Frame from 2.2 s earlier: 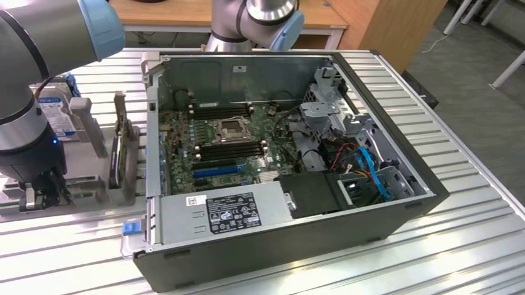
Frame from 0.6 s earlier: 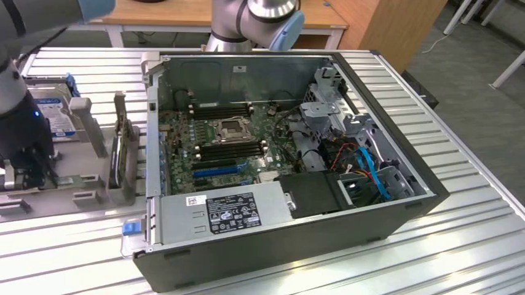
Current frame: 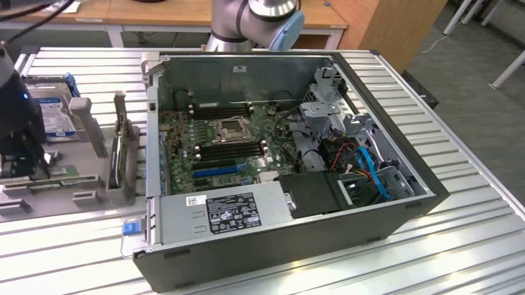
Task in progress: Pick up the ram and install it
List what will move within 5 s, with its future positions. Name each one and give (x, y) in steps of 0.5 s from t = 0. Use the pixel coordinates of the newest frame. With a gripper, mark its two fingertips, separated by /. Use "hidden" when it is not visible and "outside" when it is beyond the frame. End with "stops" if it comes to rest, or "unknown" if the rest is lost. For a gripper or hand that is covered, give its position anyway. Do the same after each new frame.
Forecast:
green RAM stick: (29, 175) (22, 167) (15, 157) (8, 147) (6, 141) (5, 133) (4, 122) (1, 109) (9, 101) (23, 98) (42, 98)
gripper: (43, 172)/(42, 174) (36, 163)/(35, 165) (29, 154)/(28, 156) (21, 143)/(20, 145) (19, 139)/(18, 141) (23, 129)/(22, 131) (21, 119)/(20, 121) (13, 107)/(12, 109) (25, 98)/(24, 100) (44, 96)/(43, 98) (64, 96)/(63, 98)

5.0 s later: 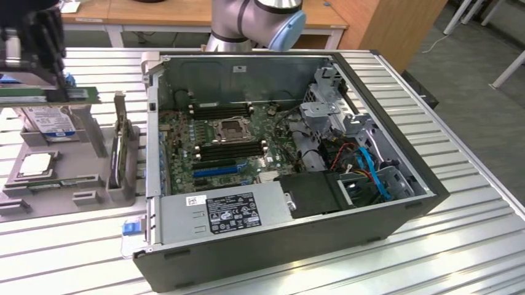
green RAM stick: (42, 98) (48, 97) (54, 97) (65, 96) (81, 96) (98, 95) (114, 95) (132, 94) (151, 93) (167, 92) (184, 91)
gripper: (64, 96)/(63, 98) (74, 95)/(73, 97) (75, 95)/(74, 97) (87, 95)/(86, 97) (103, 94)/(103, 96) (121, 94)/(120, 96) (138, 93)/(138, 95) (154, 92)/(154, 94) (171, 92)/(171, 94) (187, 91)/(187, 93) (202, 90)/(202, 92)

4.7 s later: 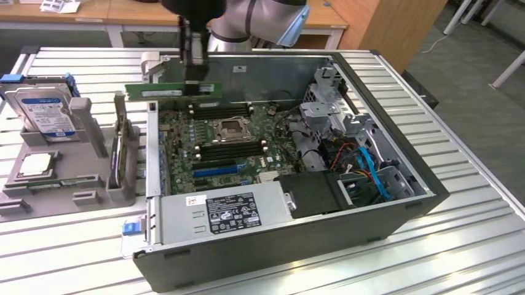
green RAM stick: (174, 92) (190, 91) (205, 90) (220, 89) (233, 88) (238, 88) (240, 88) (240, 88) (239, 88) stops
gripper: (193, 91)/(193, 93) (208, 90)/(208, 92) (223, 89)/(223, 91) (237, 89)/(237, 91) (251, 88)/(251, 90) (253, 88)/(254, 90) (253, 88)/(254, 90) (253, 88)/(254, 90) (252, 86)/(253, 87) (251, 84)/(252, 86) (251, 89)/(251, 90)

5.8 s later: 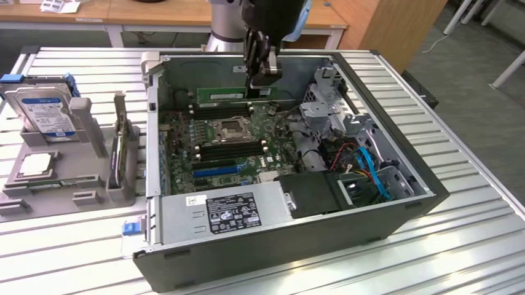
green RAM stick: (235, 94) (235, 99) (234, 104) (234, 109) (233, 114) (232, 118) (232, 121) (232, 124) (231, 127) (231, 130) (231, 132)
gripper: (250, 96)/(250, 97) (249, 102)/(250, 103) (249, 107)/(249, 108) (248, 111)/(248, 113) (247, 115)/(248, 116) (247, 118)/(247, 120) (246, 122)/(247, 123) (246, 125)/(246, 126) (245, 127)/(245, 129) (244, 129)/(244, 131) (243, 131)/(243, 133)

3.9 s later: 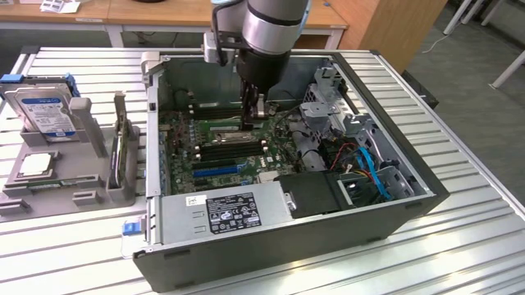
green RAM stick: (231, 127) (231, 129) (231, 131) (230, 134) (230, 136) (229, 139) (229, 142) (229, 144) stops
gripper: (245, 127)/(245, 128) (244, 129)/(244, 130) (243, 131)/(244, 132) (243, 132)/(243, 133) (243, 134)/(243, 136) (242, 137)/(243, 139) (242, 140)/(242, 142) (241, 143)/(242, 145) stops

